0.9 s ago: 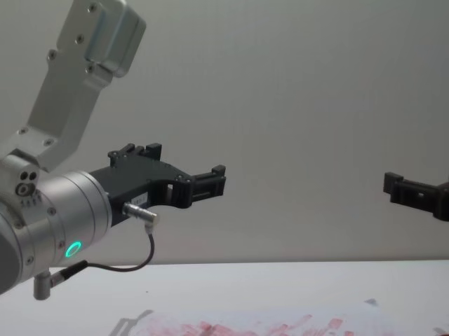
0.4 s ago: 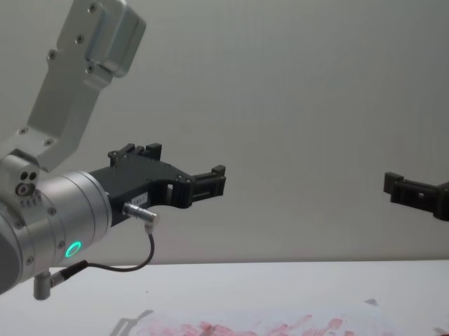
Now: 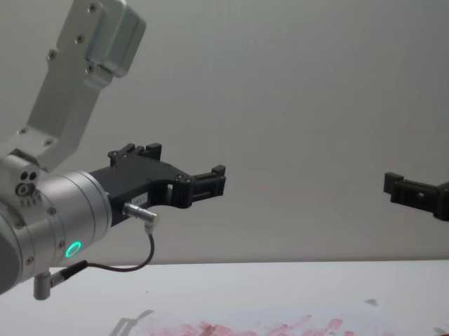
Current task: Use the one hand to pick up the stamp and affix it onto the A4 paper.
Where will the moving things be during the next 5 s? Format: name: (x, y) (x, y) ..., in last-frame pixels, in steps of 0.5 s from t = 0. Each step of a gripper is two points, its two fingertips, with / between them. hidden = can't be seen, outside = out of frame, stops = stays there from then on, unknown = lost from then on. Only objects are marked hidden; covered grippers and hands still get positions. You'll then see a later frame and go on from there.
wooden block stamp: hidden hidden hidden hidden hidden hidden hidden hidden (443, 300) (407, 266) (362, 272)
right gripper: (389, 182)/(448, 162) (394, 186)/(448, 167) outside outside outside outside (445, 334)/(448, 332) outside (443, 301)/(448, 294) (398, 263)/(420, 256) (353, 269)/(374, 263)

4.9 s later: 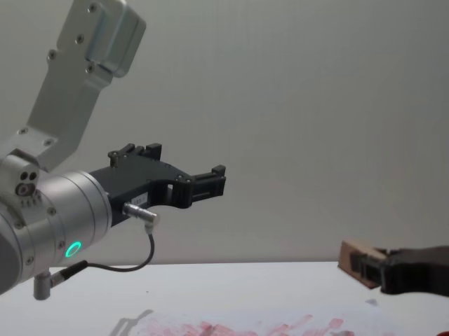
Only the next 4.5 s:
wooden block stamp: (362, 265) (360, 303) (357, 332) (363, 306) (399, 267) (443, 267) hidden hidden hidden hidden
right gripper: (354, 261)/(375, 255) (352, 302)/(373, 298) (350, 334)/(371, 330) (355, 306)/(375, 298) (391, 264)/(411, 257) outside outside outside outside (438, 322)/(448, 316)

